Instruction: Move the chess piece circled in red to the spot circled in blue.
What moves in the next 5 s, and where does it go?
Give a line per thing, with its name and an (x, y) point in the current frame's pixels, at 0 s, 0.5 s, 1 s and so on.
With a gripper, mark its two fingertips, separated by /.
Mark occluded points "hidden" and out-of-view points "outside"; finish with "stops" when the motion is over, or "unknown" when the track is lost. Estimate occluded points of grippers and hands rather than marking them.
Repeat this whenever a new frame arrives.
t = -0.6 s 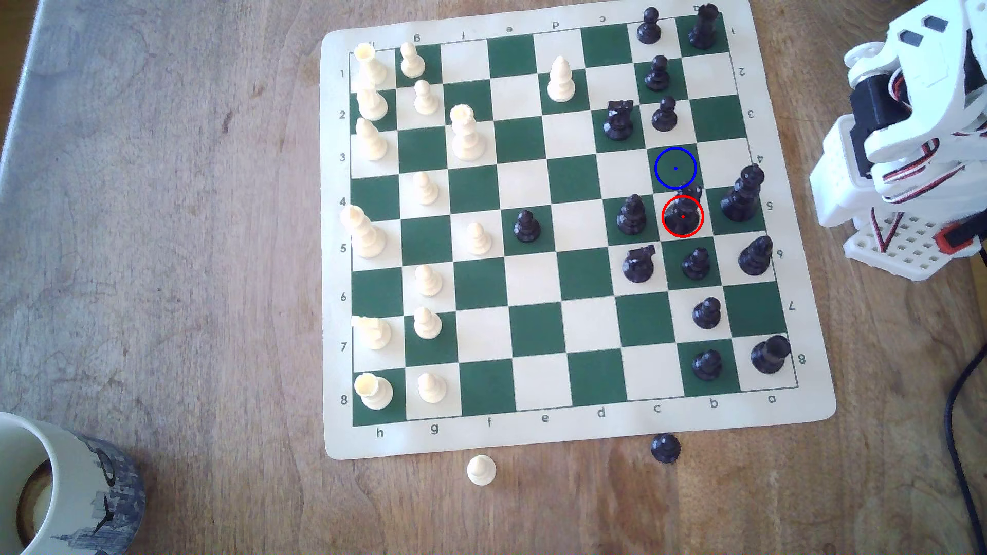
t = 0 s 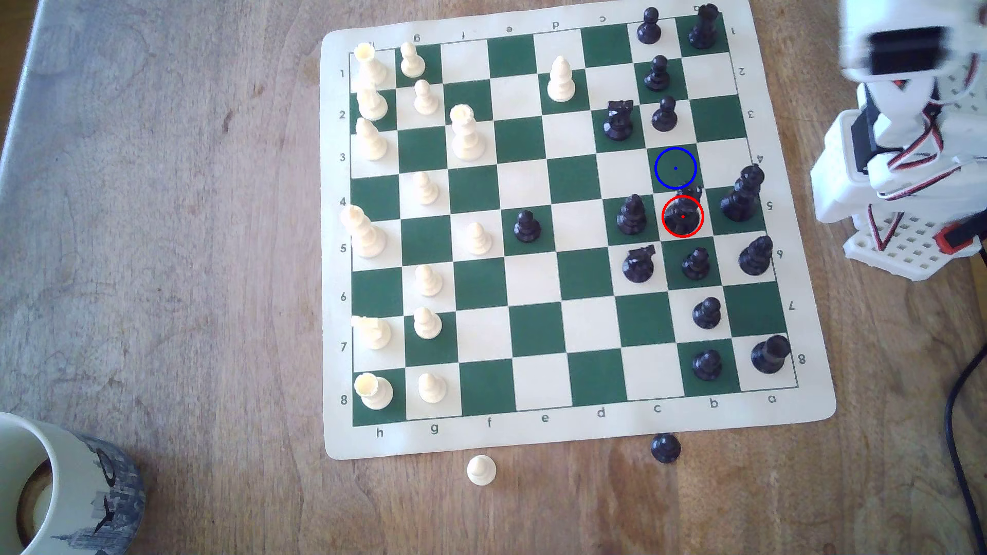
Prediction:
black chess queen: (685, 208) (685, 208) (685, 208) (685, 208) (685, 208) (685, 208) (689, 203) (690, 185) (684, 166) stops
gripper: outside outside (693, 141)/(692, 132) (698, 178)/(695, 151) (689, 195)/(686, 170) (678, 201)/(675, 175) (681, 206)/(678, 187) (688, 200)/(687, 189) (674, 152)/(676, 141) (661, 153)/(663, 143) (663, 157)/(665, 147)

